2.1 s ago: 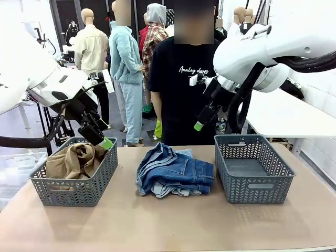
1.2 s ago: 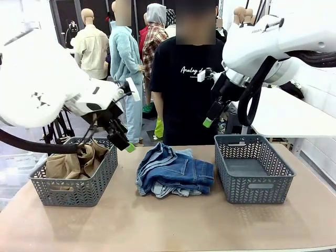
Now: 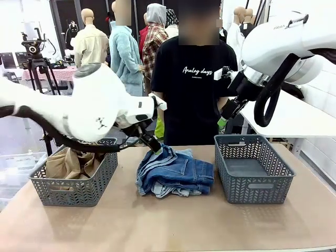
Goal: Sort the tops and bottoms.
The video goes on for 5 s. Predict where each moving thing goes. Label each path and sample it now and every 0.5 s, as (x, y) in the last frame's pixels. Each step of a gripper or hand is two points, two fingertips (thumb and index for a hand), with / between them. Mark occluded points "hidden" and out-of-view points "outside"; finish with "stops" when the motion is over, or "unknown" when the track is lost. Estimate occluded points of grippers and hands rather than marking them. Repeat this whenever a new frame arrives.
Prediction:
robot's left gripper: (157, 152)/(144, 141) (168, 150)/(154, 139) (166, 142)/(150, 132) (174, 149)/(157, 143) (181, 152)/(163, 146) (182, 154)/(165, 149) (182, 154)/(164, 149) (180, 160)/(162, 155) (184, 166)/(165, 162) (188, 170)/(169, 167) (187, 174)/(168, 171)

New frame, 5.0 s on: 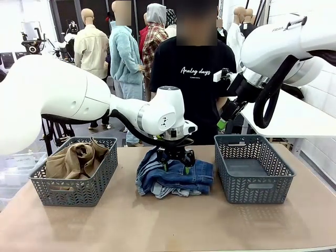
dark blue jeans: (174, 171) (174, 170) (174, 170) (165, 166) (140, 149) (139, 135) (138, 121) (138, 107) (134, 109) stops
light blue denim shorts: (175, 174) (175, 174) (174, 174) (167, 172) (163, 170) stops
robot's left gripper: (187, 174)/(168, 171) (182, 175)/(170, 173) (177, 173)/(173, 173) (163, 160)/(161, 159) (141, 135)/(139, 135) (143, 139)/(141, 139) (129, 100)/(127, 100) (137, 87)/(135, 87) stops

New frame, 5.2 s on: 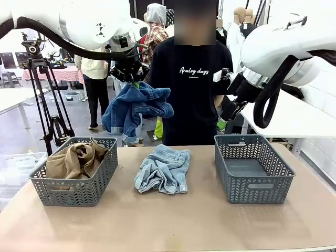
dark blue jeans: (134, 109) (134, 109) (134, 109) (134, 109) (134, 109) (134, 109) (134, 109) (142, 102) (152, 93) (161, 85) (171, 84)
robot's left gripper: (137, 88)/(135, 88) (137, 88)/(135, 88) (137, 88)/(135, 88) (137, 88)/(135, 88) (137, 88)/(135, 88) (137, 88)/(135, 88) (137, 88)/(135, 88) (137, 88)/(135, 88) (137, 88)/(135, 88) (157, 66)/(155, 66) (190, 58)/(187, 59)
robot's right gripper: (230, 120)/(219, 127) (230, 120)/(219, 127) (230, 120)/(219, 127) (230, 120)/(219, 127) (230, 120)/(219, 127) (230, 120)/(219, 127) (230, 120)/(219, 127) (256, 97)/(244, 103) (298, 78)/(283, 82) stops

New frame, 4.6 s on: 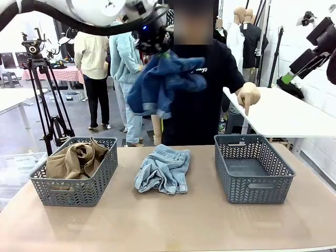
dark blue jeans: (163, 83) (173, 84) (212, 102) (259, 125) (272, 137) (264, 144) (255, 148) (249, 155) (249, 159) (248, 163) (248, 164)
hand on the right: (242, 104)/(247, 115) (244, 104)/(248, 115) outside outside (217, 124)/(220, 128) outside outside outside outside outside outside
robot's left gripper: (167, 59)/(165, 60) (188, 58)/(186, 59) (204, 68)/(202, 69) (277, 98)/(275, 99) (283, 103)/(280, 104) (271, 118)/(269, 119) (258, 125)/(256, 126) (247, 146)/(245, 147) (246, 159)/(244, 159) (253, 146)/(242, 148) (260, 133)/(237, 139)

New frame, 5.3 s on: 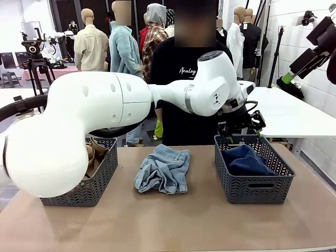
robot's left gripper: (260, 136)/(236, 141) (260, 136)/(236, 141) (257, 137)/(232, 141) (226, 131)/(204, 126) (190, 128)/(170, 119) (201, 124)/(181, 117) (178, 113)/(160, 109) (148, 116)/(133, 108) (129, 110)/(113, 102) (125, 115)/(111, 107) (125, 114)/(110, 107)

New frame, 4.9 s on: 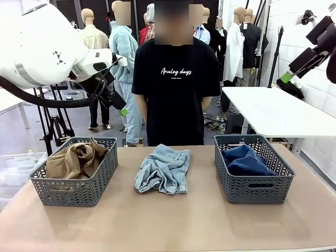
robot's right gripper: (299, 77)/(284, 80) (243, 94)/(237, 94) (204, 124)/(201, 127) (206, 123)/(202, 126) (186, 128)/(179, 138) (172, 146)/(164, 160) (172, 150)/(165, 164) (173, 157)/(165, 171) (171, 166)/(163, 181) (168, 170)/(158, 184) (165, 172)/(158, 182)

